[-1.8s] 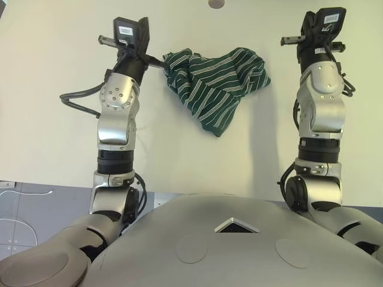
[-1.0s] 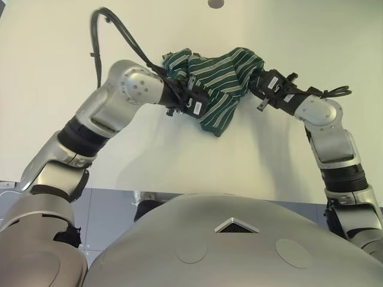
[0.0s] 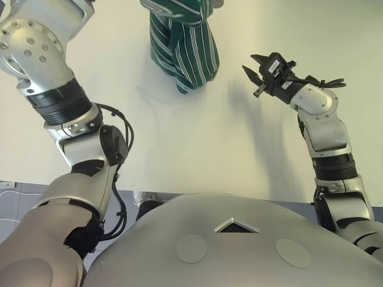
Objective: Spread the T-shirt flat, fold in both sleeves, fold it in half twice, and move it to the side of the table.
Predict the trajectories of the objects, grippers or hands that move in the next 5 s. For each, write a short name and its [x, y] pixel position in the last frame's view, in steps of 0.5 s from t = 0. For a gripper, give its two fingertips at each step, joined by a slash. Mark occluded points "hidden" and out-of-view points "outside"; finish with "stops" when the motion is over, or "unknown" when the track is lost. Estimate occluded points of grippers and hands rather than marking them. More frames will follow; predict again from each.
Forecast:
green striped T-shirt: [184, 37] [184, 31] [188, 28] [214, 25] [203, 23] [193, 22] [186, 26] [184, 26] [198, 12] [206, 20] [206, 60]
left gripper: outside outside outside outside outside [196, 18]/[196, 25] [184, 8]/[185, 12] [174, 0]/[176, 2] outside outside outside
right gripper: [242, 65]/[250, 56] [206, 18]/[226, 0] outside outside outside outside outside outside outside outside outside

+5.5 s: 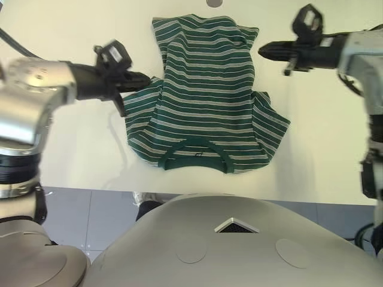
green striped T-shirt: [206, 100] [206, 100] [207, 99] [206, 99] [207, 99] [199, 99] [195, 100] [196, 99] [197, 99] [193, 97] [193, 97]
left gripper: [150, 78]/[150, 82] [148, 101]/[148, 105] [147, 102]/[148, 105] [128, 102]/[128, 105] [119, 103]/[120, 107] [111, 113]/[112, 116] [114, 114]/[115, 117] [132, 106]/[132, 110] [150, 99]/[150, 102] [153, 88]/[153, 93] [118, 99]/[121, 119]
right gripper: [259, 53]/[259, 50] [249, 49]/[251, 45] [250, 35]/[252, 32] [239, 45]/[240, 42] [230, 58]/[232, 55] [241, 58]/[242, 55] [252, 76]/[254, 73] [260, 106]/[261, 103] [268, 137]/[269, 134] [205, 127]/[206, 123] [241, 136]/[242, 123]

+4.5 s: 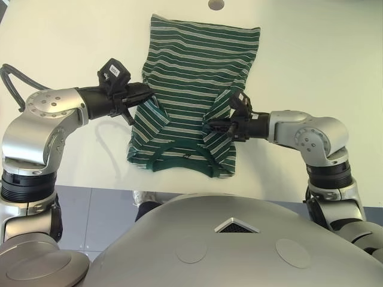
green striped T-shirt: [193, 97] [193, 97] [193, 97] [198, 112] [199, 93] [199, 87] [198, 84] [192, 78] [187, 76] [192, 88] [202, 104]
left gripper: [153, 88]/[153, 93] [118, 99]/[121, 119] [142, 131]/[138, 144] [149, 143]/[147, 149] [152, 80]/[152, 84] [172, 86]/[172, 89] [180, 92]/[180, 95] [162, 69]/[163, 77] [150, 80]/[152, 92] [154, 126]/[154, 135] [161, 131]/[161, 134]
right gripper: [205, 127]/[206, 123] [241, 136]/[242, 123] [232, 151]/[231, 144] [249, 165]/[248, 161] [251, 93]/[251, 89] [239, 70]/[239, 66] [234, 72]/[234, 68] [237, 95]/[237, 88] [230, 121]/[229, 109] [229, 136]/[226, 126] [237, 138]/[235, 133]

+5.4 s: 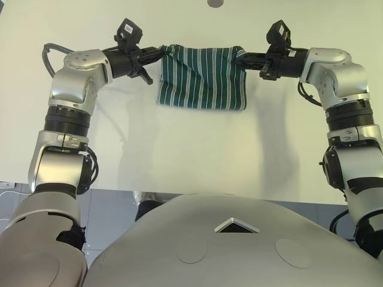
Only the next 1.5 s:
green striped T-shirt: [202, 78] [263, 88] [325, 99] [361, 105]
left gripper: [164, 50]/[164, 54] [148, 50]/[147, 53] [132, 51]/[130, 52] [123, 51]/[120, 52]
right gripper: [239, 62]/[239, 57] [291, 63]/[293, 59] [344, 63]/[347, 60] [376, 63]/[380, 61]

